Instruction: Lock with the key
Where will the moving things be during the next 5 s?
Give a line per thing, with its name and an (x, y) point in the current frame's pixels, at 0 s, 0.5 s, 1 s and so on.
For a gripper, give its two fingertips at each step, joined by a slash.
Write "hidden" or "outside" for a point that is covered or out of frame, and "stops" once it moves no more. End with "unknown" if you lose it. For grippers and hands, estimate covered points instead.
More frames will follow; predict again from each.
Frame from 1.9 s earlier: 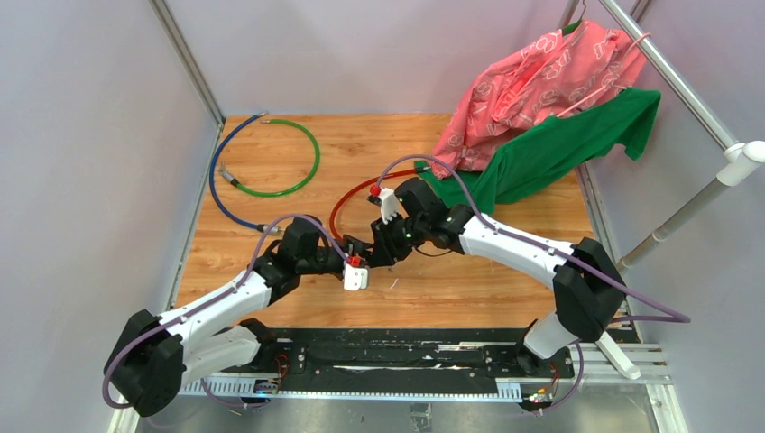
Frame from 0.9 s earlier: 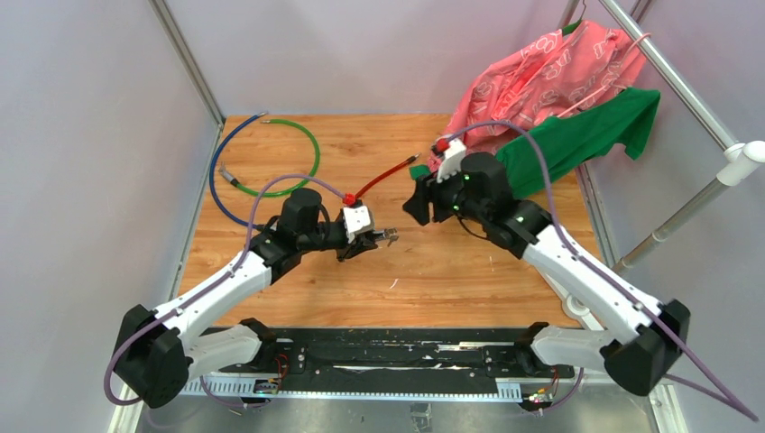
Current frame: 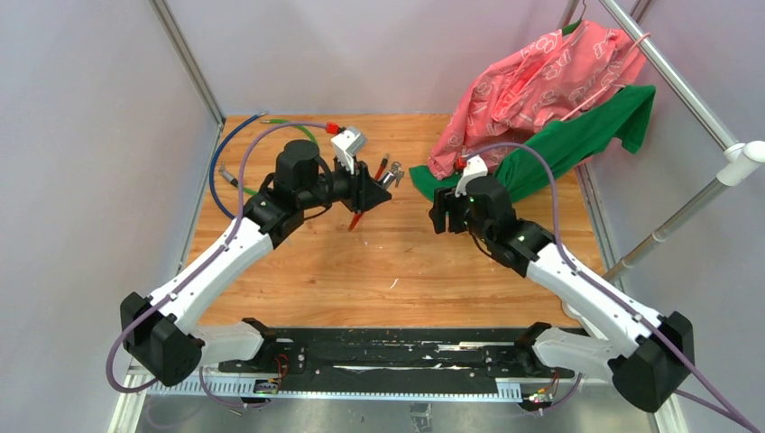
red cable lock: (373, 191) (375, 188) (376, 186) (378, 183) (377, 182) (373, 217) (386, 247) (404, 268) (408, 260) (405, 266) (406, 284)
small metal keys: (397, 172) (397, 161) (397, 149) (397, 139) (394, 135) (367, 163) (361, 195) (366, 221) (364, 207) (366, 212) (378, 230)
green shirt: (541, 151) (547, 149) (552, 147) (556, 145) (545, 151) (541, 154) (539, 156) stops
robot's left gripper: (386, 190)/(391, 194) (387, 172)/(392, 177) (389, 167)/(394, 172) (390, 163)/(396, 168) (387, 159)/(392, 164) (356, 174)/(362, 178) (350, 246)/(356, 247) (367, 245)/(370, 249) (364, 225)/(368, 228) (362, 226)/(366, 232) (373, 247)/(375, 255)
robot's right gripper: (432, 211)/(456, 205) (413, 208)/(434, 215) (383, 199)/(403, 211) (367, 197)/(385, 207) (369, 204)/(374, 207) (392, 212)/(395, 213) (423, 250)/(426, 249) (433, 247)/(435, 244) (431, 240)/(433, 237) (437, 249)/(439, 247) (434, 285)/(456, 276)

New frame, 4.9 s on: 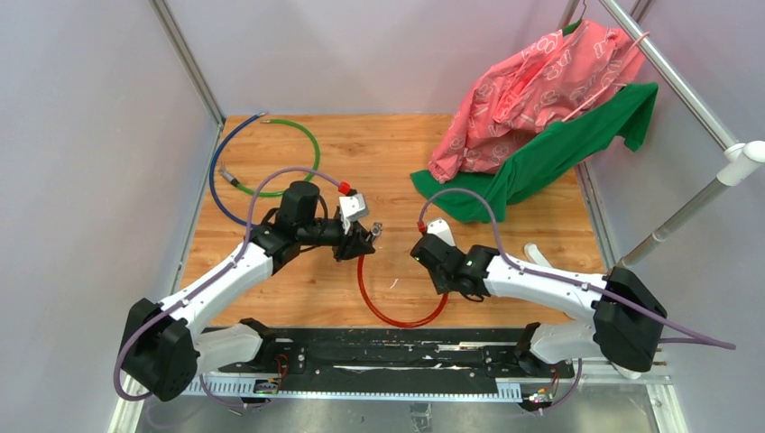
red cable lock: (403, 279) (413, 300) (418, 312) (418, 312) (418, 312) (418, 312) (420, 310) (426, 305) stops
small metal keys: (378, 227) (379, 238) (378, 244) (377, 244) (378, 242) (379, 242) (381, 236) hidden hidden hidden hidden
robot's left gripper: (373, 242)/(375, 249) (375, 251)/(376, 259) (376, 256)/(375, 264) (377, 255)/(376, 264) (378, 255)/(376, 264) (378, 256)/(377, 264) (379, 239)/(378, 265) (371, 229)/(379, 253) (389, 223)/(395, 237) (398, 226)/(401, 232) (398, 227)/(400, 232)
robot's right gripper: (441, 280)/(453, 275) (412, 275)/(430, 253) (385, 242)/(382, 209) (381, 266)/(372, 241) (375, 258)/(370, 244) (373, 255)/(370, 246) (372, 248)/(372, 239) (387, 220)/(394, 216) (395, 215)/(402, 213) (393, 215)/(400, 214) (388, 215)/(405, 210)

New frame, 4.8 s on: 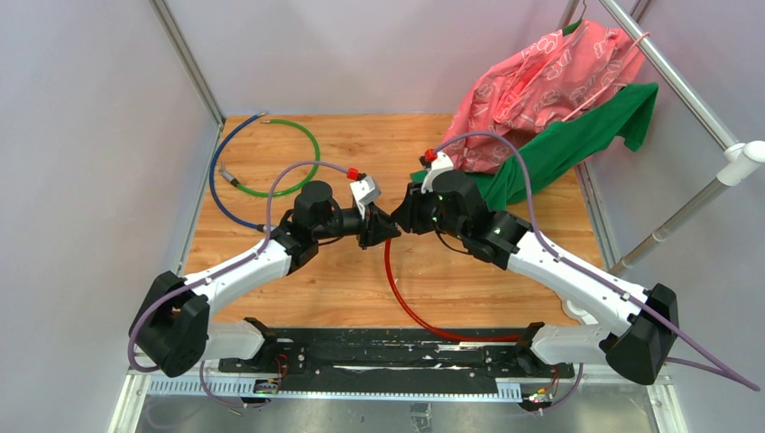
red cable lock: (428, 303) (423, 300) (401, 278) (383, 266) (374, 261) (360, 269) (375, 270) (388, 268) (388, 266) (385, 267) (384, 277)
small metal keys: hidden (396, 206) (383, 180) (362, 161) (344, 161) (340, 202) (329, 214) (327, 215) (327, 212) (331, 212) (355, 221)
robot's left gripper: (399, 227)/(401, 231) (388, 224)/(390, 228) (373, 198)/(376, 202) (355, 179)/(358, 183) (338, 178)/(341, 183) (333, 228)/(337, 231) (326, 237)/(331, 238) (327, 239)/(331, 239) (327, 237)/(332, 238) (329, 237)/(333, 238) (348, 243)/(351, 245)
robot's right gripper: (393, 215)/(400, 213) (388, 221)/(413, 205) (385, 287)/(398, 263) (382, 308)/(391, 289) (395, 285)/(396, 282) (398, 293)/(397, 289) (396, 288)/(395, 269) (435, 231)/(462, 226) (446, 253)/(470, 257) (447, 263)/(447, 263) (425, 257)/(426, 257)

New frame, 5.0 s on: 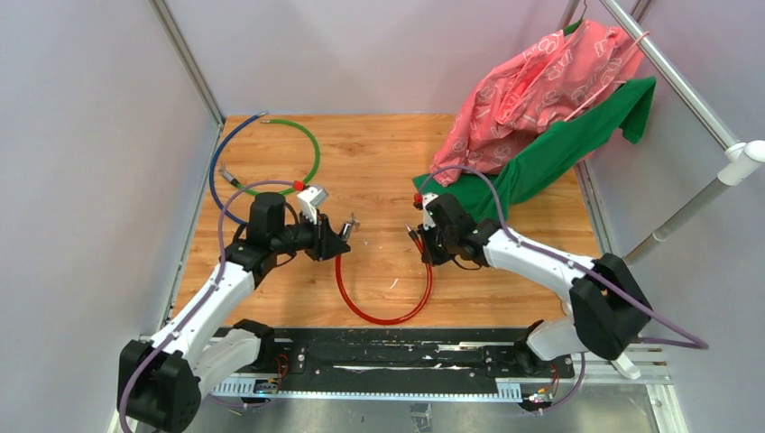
red cable lock: (384, 276) (390, 281) (387, 278) (386, 278) (387, 277) (383, 275) (377, 266) (367, 269) (360, 279) (349, 298) (346, 305)
small metal keys: (354, 221) (375, 224) (383, 218) (386, 220) (390, 223) (392, 223) (388, 216) hidden hidden hidden hidden
robot's left gripper: (346, 243)/(349, 246) (365, 246)/(367, 248) (373, 238)/(375, 241) (374, 239)/(376, 243) (375, 241)/(378, 245) (376, 238)/(378, 243) (372, 228)/(375, 234) (368, 225)/(370, 231) (366, 238)/(367, 244) (367, 259)/(367, 265) (363, 263)/(363, 269)
robot's right gripper: (426, 258)/(427, 258) (421, 260)/(421, 260) (413, 265)/(413, 265) (409, 261)/(409, 261) (410, 258)/(410, 258) (406, 256)/(406, 256) (398, 248)/(398, 248) (391, 248)/(391, 247) (387, 264)/(389, 260) (388, 275)/(394, 266) (406, 263)/(414, 255)

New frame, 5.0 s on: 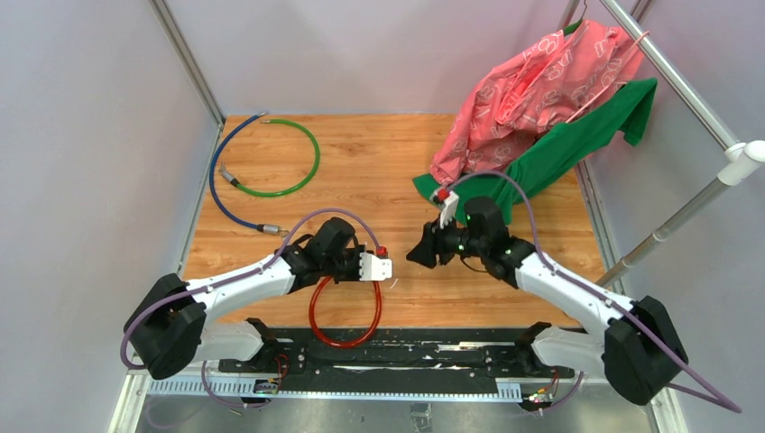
robot's right gripper: (407, 257)/(416, 250) (388, 262)/(397, 262) (383, 269)/(389, 269) (382, 268)/(383, 268) (384, 268)/(384, 268) (380, 268)/(380, 268) (379, 268)/(379, 268) (391, 287)/(394, 260) (389, 267)/(401, 252) (382, 267)/(389, 261) (385, 272)/(386, 271)

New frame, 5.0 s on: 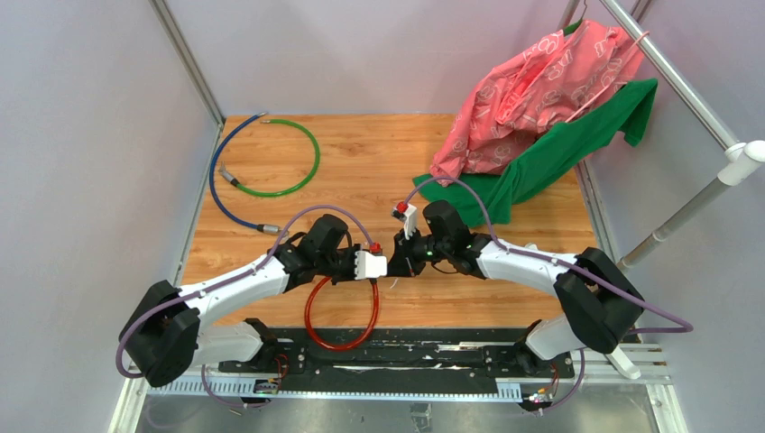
red cable lock: (342, 306) (339, 309) (339, 309) (341, 305) (339, 305) (335, 304) (330, 301) (330, 301) (330, 301) (329, 302) (324, 304)
small metal keys: hidden hidden hidden (390, 277) (392, 280) (390, 278) (387, 278) hidden hidden hidden (406, 274)
robot's right gripper: (385, 272)/(386, 271) (381, 272)/(382, 270) (381, 270)/(381, 269) (391, 272)/(392, 271) (395, 270)/(395, 270) (403, 266)/(403, 266) (409, 273)/(414, 267) (379, 260)/(387, 254) (377, 273)/(381, 269) (381, 272)/(381, 272) (412, 274)/(412, 274)

